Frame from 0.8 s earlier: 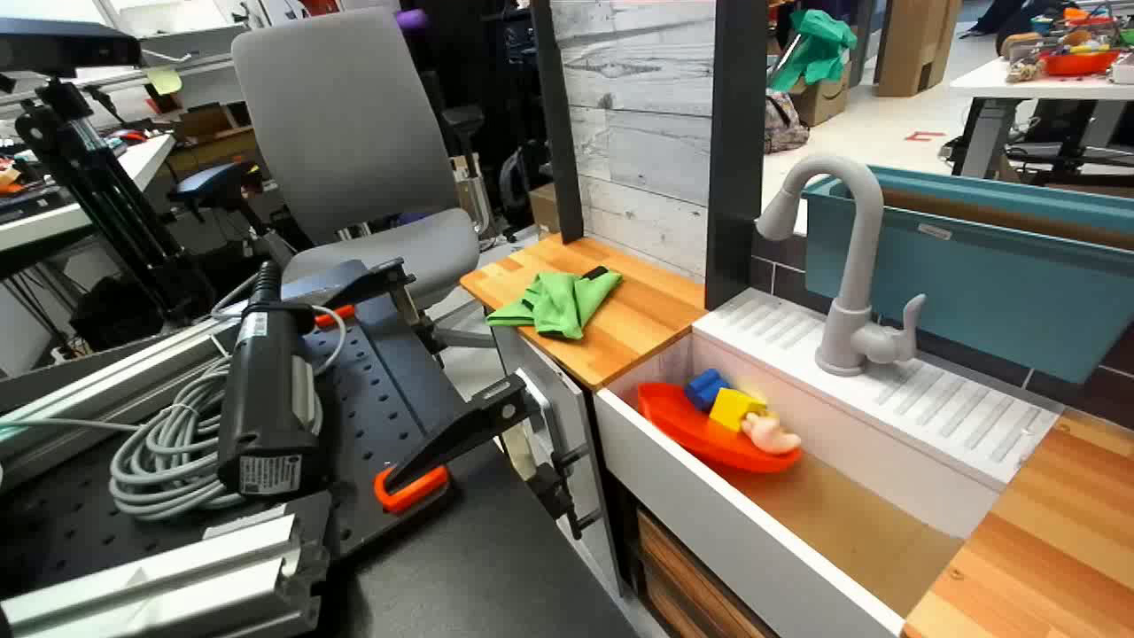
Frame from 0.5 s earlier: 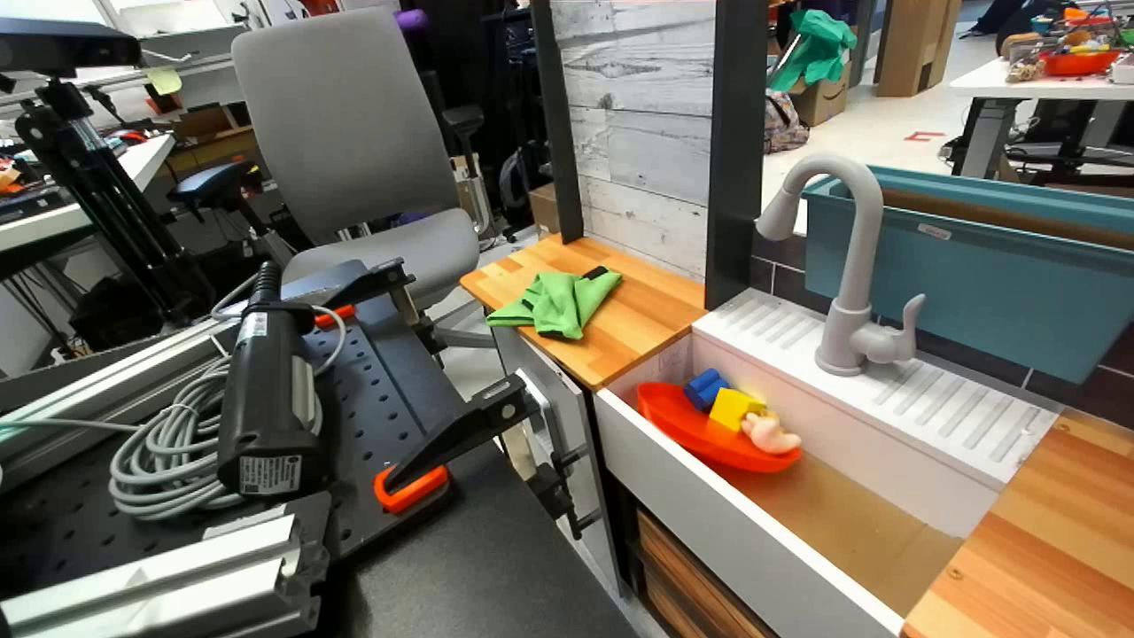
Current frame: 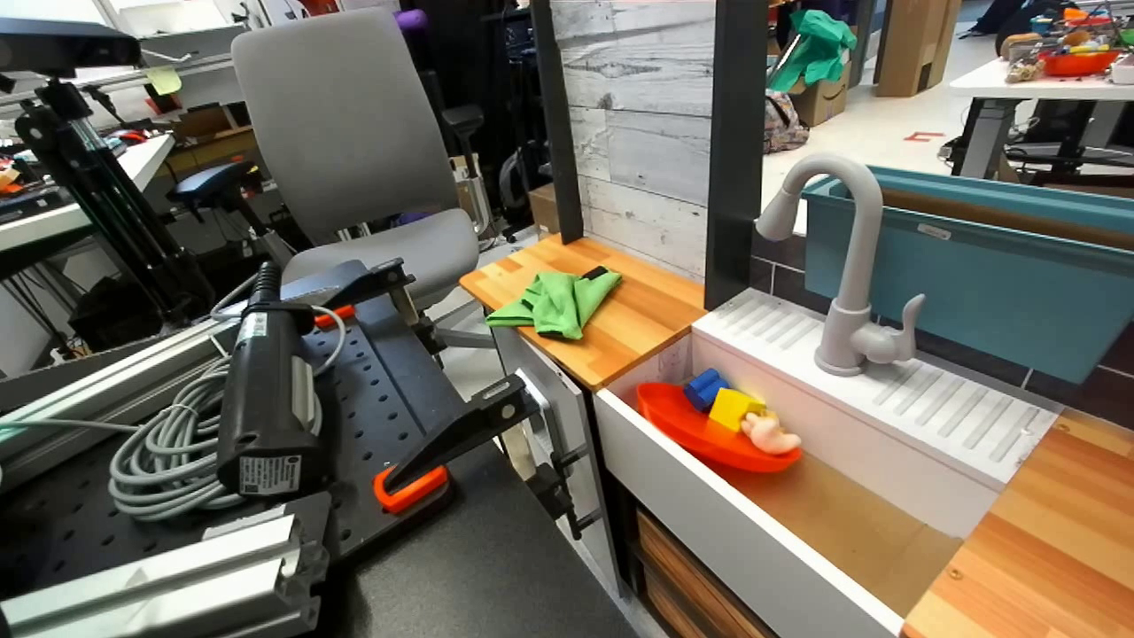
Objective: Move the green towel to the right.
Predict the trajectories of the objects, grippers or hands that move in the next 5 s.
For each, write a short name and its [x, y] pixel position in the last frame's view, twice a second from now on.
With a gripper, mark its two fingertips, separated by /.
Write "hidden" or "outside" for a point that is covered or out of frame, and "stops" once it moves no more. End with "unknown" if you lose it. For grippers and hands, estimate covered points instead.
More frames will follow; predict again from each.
green towel: [556, 301] [556, 301] [556, 301] [556, 301] [556, 301] [558, 300] [567, 297] [585, 298] [608, 304] [624, 309] [620, 312]
gripper: outside [514, 148]/[499, 140] [528, 171]/[514, 162] [520, 239]/[508, 226] [543, 282]/[528, 267] [559, 300]/[542, 285] [577, 306]/[559, 290] [594, 310]/[576, 291] [622, 318]/[604, 292] [632, 324]/[613, 294] [629, 330]/[608, 299]

